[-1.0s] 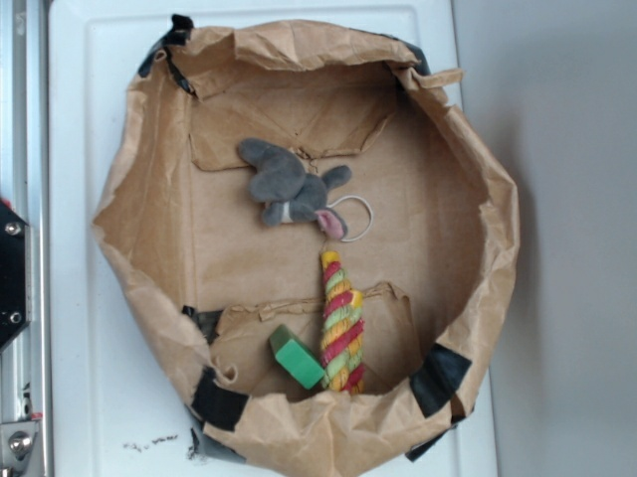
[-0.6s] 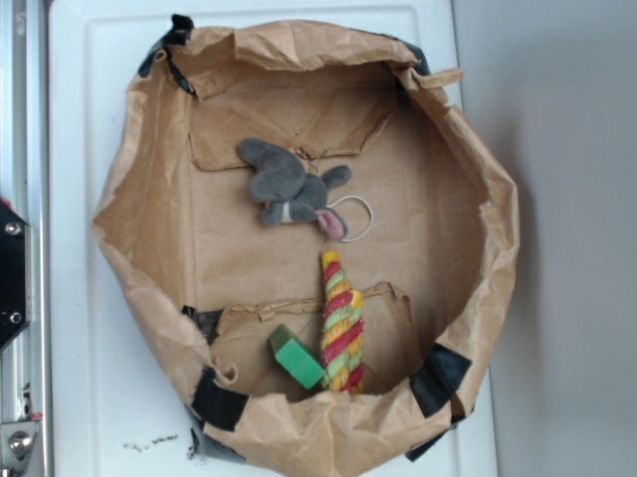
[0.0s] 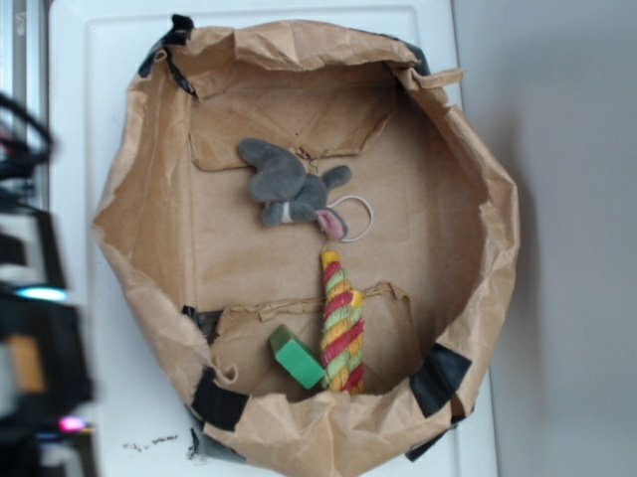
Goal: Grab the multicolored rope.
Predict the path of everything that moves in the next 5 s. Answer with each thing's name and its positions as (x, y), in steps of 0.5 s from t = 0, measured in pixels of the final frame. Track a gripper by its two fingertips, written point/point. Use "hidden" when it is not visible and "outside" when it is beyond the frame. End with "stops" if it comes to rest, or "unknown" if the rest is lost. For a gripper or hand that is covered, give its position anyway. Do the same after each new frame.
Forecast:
multicolored twisted rope: (340, 332) (340, 332) (340, 332) hidden (340, 332) (339, 335) (329, 350) (320, 365) (318, 372) (318, 372) (314, 370)
robot's right gripper: (75, 283)/(95, 444) (280, 260)/(252, 395) (337, 271)/(283, 394) (376, 273)/(325, 381) (403, 239)/(352, 325) (373, 238)/(316, 312) (328, 292)/(263, 360) (326, 319)/(272, 378) (330, 328)/(292, 373) (347, 313)/(283, 386) (338, 315)/(260, 376)

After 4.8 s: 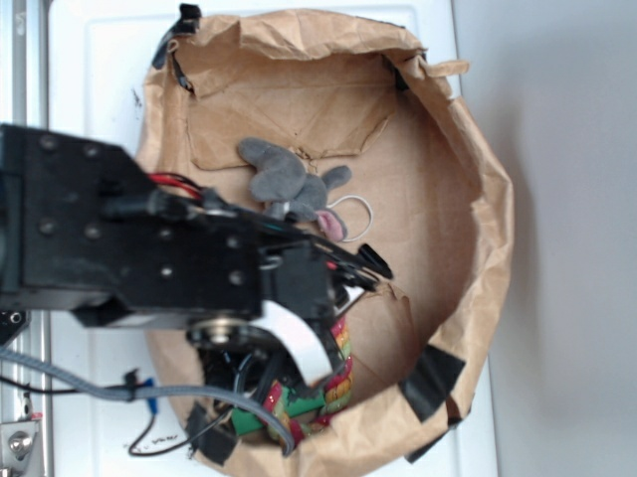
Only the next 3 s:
multicolored twisted rope: (317, 370) (310, 369) (305, 363) (304, 362) (306, 364) (312, 366) (317, 362)
robot's right gripper: (342, 315)/(272, 384) (334, 310)/(249, 363) (326, 331)/(237, 354) (332, 326)/(249, 346) (304, 344)/(250, 359) (310, 372)/(269, 386) (342, 370)/(297, 395)

